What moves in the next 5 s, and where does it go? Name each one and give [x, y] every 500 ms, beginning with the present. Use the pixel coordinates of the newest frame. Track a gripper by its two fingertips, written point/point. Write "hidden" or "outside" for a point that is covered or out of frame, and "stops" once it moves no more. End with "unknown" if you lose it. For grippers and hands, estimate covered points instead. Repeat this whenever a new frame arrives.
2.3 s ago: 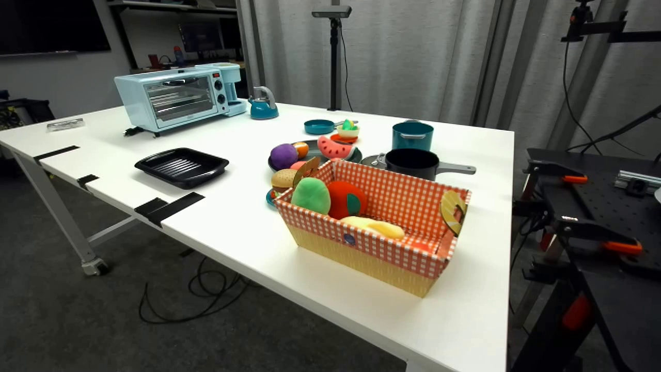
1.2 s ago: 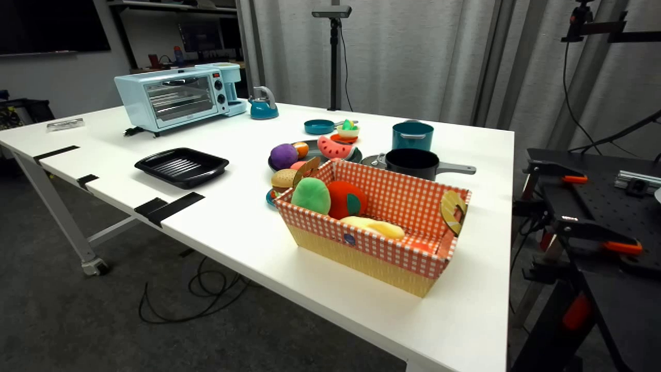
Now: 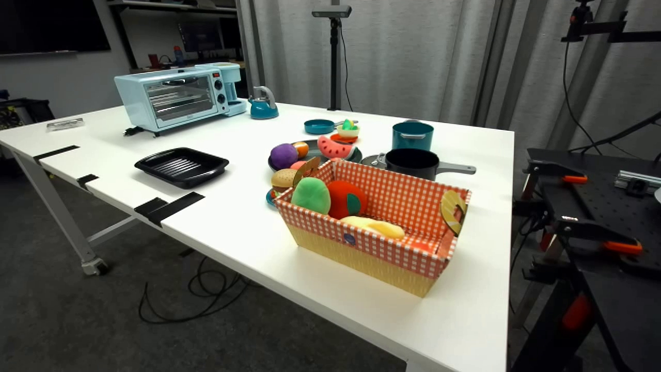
gripper: outside [366, 33]/[353, 37] [372, 52]/[352, 63] [375, 72]/[353, 85] [366, 75]/[342, 87] [363, 71]/[339, 83] [369, 83]/[345, 96] [379, 86]/[362, 105] [391, 87]/[386, 109] [394, 99]/[402, 118] [395, 117]/[413, 130]

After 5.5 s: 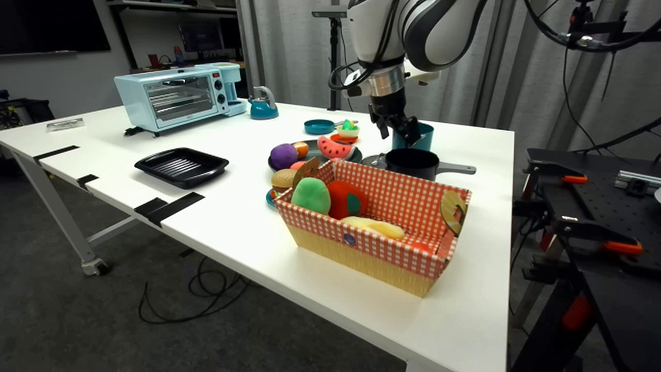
glass pot lid: [380, 162] [380, 162] [380, 162] [380, 162] [380, 162] [380, 162] [380, 162] [379, 161] [379, 161] [375, 155] [368, 141]
gripper: [386, 137]/[409, 151] [374, 139]/[396, 154] [368, 135]/[388, 150] [368, 136]/[388, 151] [368, 134]/[387, 150] [370, 136]/[388, 152] [376, 140]/[393, 156] [381, 153]/[390, 160] [382, 156]/[384, 158] [376, 149]/[379, 151] [369, 132]/[372, 135]

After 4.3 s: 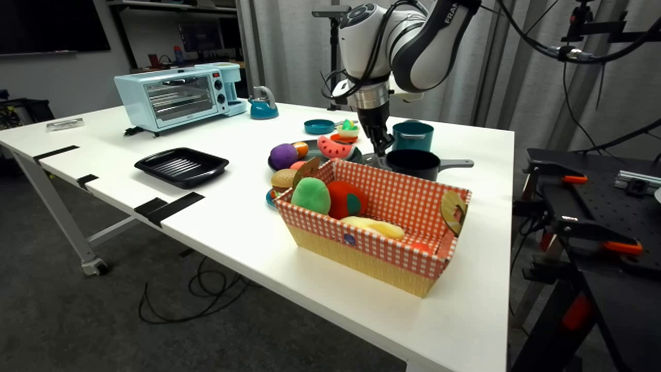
glass pot lid: [378, 160] [370, 146] [364, 131] [365, 115] [375, 104] [388, 107] [401, 111] [412, 113] [421, 116] [422, 123] [415, 127]
dark grey plate: [315, 159] [307, 159] [301, 159] stops
plush watermelon slice: [334, 149] [325, 148] [319, 147] stops
purple plush fruit: [284, 156] [276, 157] [270, 157] stops
small orange toy fruit: [299, 150] [291, 150] [285, 150] stops
pink toy fruit: [301, 168] [293, 168] [287, 167] stops
gripper: [378, 153]/[381, 155] [371, 137]/[373, 140] [367, 125]/[370, 128] [370, 107]/[371, 109] [380, 96]/[382, 98] [396, 99]/[398, 101] [405, 107]/[408, 109] [414, 104]/[416, 106] [423, 108]/[426, 110] [425, 115]/[429, 118] [418, 119]/[421, 121]

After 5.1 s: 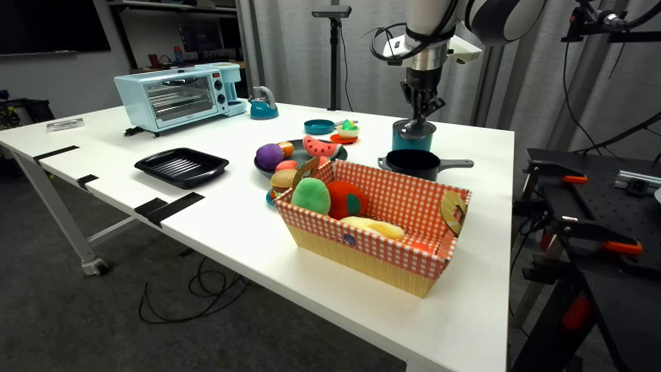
glass pot lid: [414, 127] [407, 121] [402, 118] [401, 115] [406, 116] [408, 120] [411, 123] stops
gripper: [417, 119]/[420, 121] [410, 114]/[414, 117] [405, 110]/[407, 113] [404, 107]/[406, 110] [410, 106]/[413, 109] [414, 113]/[416, 116] [415, 120]/[418, 123] [408, 114]/[421, 128] [405, 108]/[423, 128] [404, 105]/[419, 124] [396, 95]/[399, 111]

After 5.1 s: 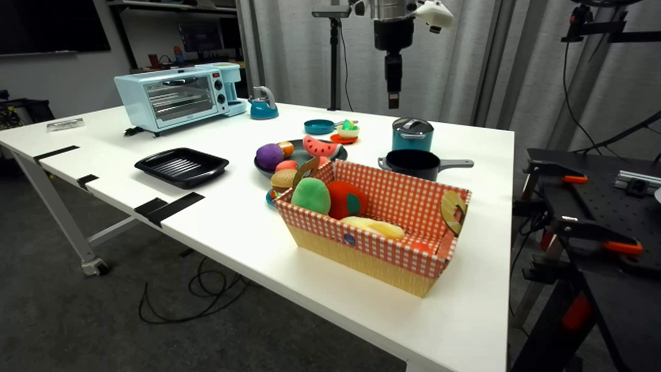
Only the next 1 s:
gripper: [393, 92]/[394, 108] [379, 65]/[364, 77] [382, 58]/[364, 71]

